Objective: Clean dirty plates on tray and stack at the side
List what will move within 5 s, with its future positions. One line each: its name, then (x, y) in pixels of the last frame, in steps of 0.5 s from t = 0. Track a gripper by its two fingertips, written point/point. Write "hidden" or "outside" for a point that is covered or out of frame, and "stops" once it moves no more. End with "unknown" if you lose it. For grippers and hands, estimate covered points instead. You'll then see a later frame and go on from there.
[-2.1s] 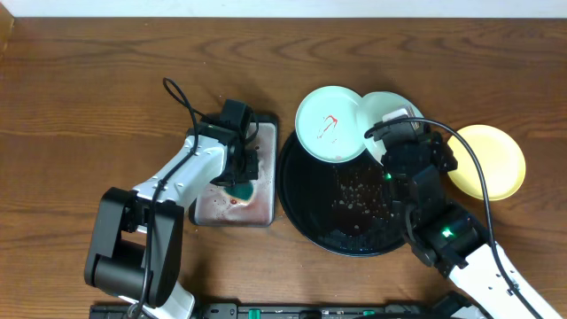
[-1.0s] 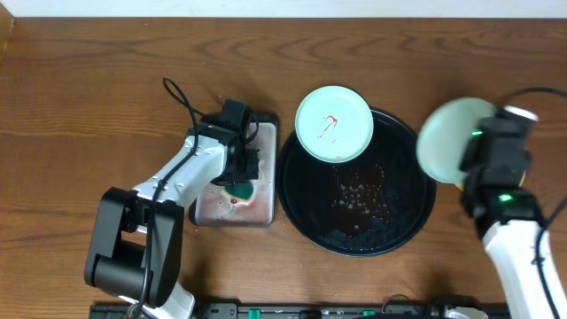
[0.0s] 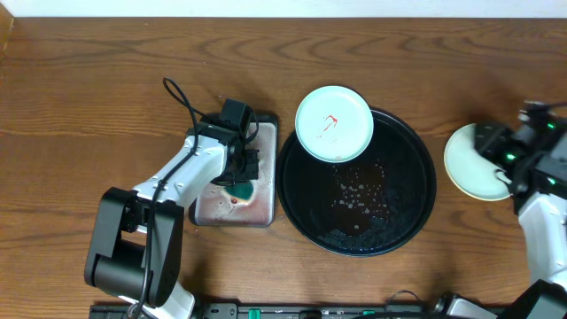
mint plate: (334, 124) (334, 124) (334, 124) (333, 124) (344, 144) (349, 160) (351, 169) stops
green and yellow sponge: (240, 177) (240, 177) (240, 177) (240, 177) (240, 177) (234, 155) (228, 134) stops
robot's left gripper: (244, 176)/(246, 176) (244, 176)/(246, 176) (244, 176)/(246, 176) (244, 176)/(246, 176) (244, 176)/(246, 176) (232, 147)/(234, 147) (229, 133)/(230, 133) (223, 127)/(224, 127) stops
robot's right gripper: (477, 124)/(489, 132) (396, 111)/(413, 109) (366, 119)/(379, 118) (369, 121)/(369, 121) (384, 136)/(384, 136) (388, 156)/(388, 156) (389, 167)/(389, 167) stops

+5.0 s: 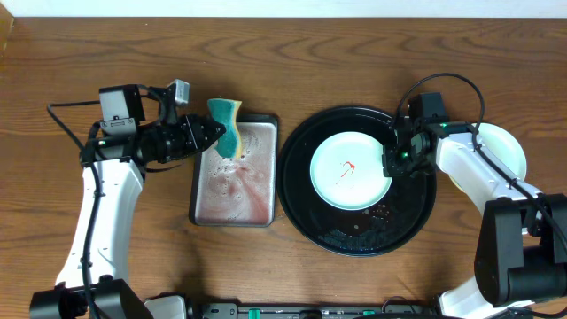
mint plate: (351, 170) (347, 174) (337, 186) (336, 188) (335, 188) (335, 188) (335, 188) (335, 188) (334, 188) (336, 186) (349, 165)
green and yellow sponge: (225, 128) (256, 149) (312, 155) (341, 177) (338, 175) (335, 181) (326, 174) (330, 172) (295, 160) (262, 152) (245, 162)
robot's left gripper: (224, 128)/(225, 127) (242, 152)/(244, 152) (305, 156)/(307, 156) (341, 186)/(343, 187) (326, 176)/(327, 176) (338, 188)/(340, 189) (325, 166)/(327, 166) (340, 182)/(342, 182) (331, 194)/(333, 195) (261, 151)/(263, 150) (246, 160)/(248, 160)
robot's right gripper: (389, 168)/(389, 168) (388, 168)/(388, 168) (372, 184)/(372, 184) (372, 184)/(372, 184) (371, 184)/(371, 184) (371, 184)/(371, 184) (371, 185)/(371, 185) (371, 185)/(371, 185) (370, 185)/(370, 185) (369, 184)/(369, 184) (388, 151)/(388, 151)

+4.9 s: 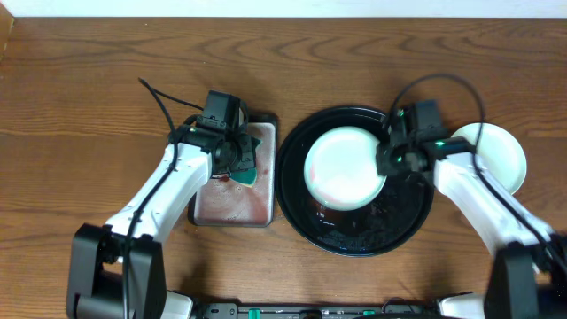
mint plate: (346, 168) (369, 142) (353, 126) (361, 119) (409, 125) (441, 140) (474, 154) (486, 160) stops
robot's left gripper: (246, 159)/(248, 159) (233, 167)/(256, 165) (232, 167)/(256, 165) (232, 167)/(257, 165) (232, 167)/(257, 165) (232, 167)/(257, 165) (221, 161)/(253, 157) (195, 190)/(228, 180) (192, 196)/(229, 192) (175, 204)/(214, 203) (175, 204)/(214, 203)
robot's right gripper: (381, 164)/(381, 164) (408, 129)/(408, 129) (385, 119)/(385, 119) (392, 113)/(392, 113) (444, 121)/(444, 121) (521, 161)/(521, 161) (508, 142)/(521, 159) (392, 160)/(430, 164) (406, 173)/(450, 172) (423, 185)/(473, 180) (426, 190)/(477, 186)

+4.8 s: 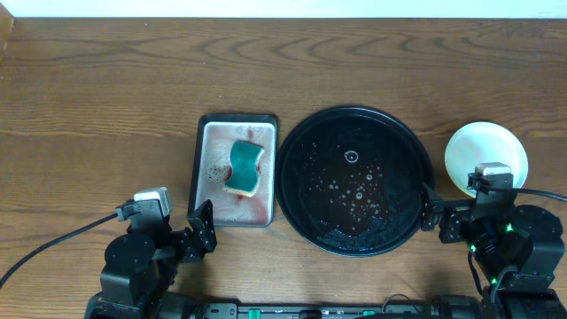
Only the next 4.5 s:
robot's left gripper: (175, 204)/(214, 203) (175, 204)/(214, 203) (174, 204)/(213, 203) (174, 204)/(213, 203) (174, 204)/(213, 203) (174, 208)/(214, 207) (164, 190)/(201, 186) (164, 177)/(204, 178) stops
robot's right gripper: (423, 185)/(474, 180) (427, 191)/(480, 187) (414, 177)/(467, 167) (407, 186)/(455, 179) stops

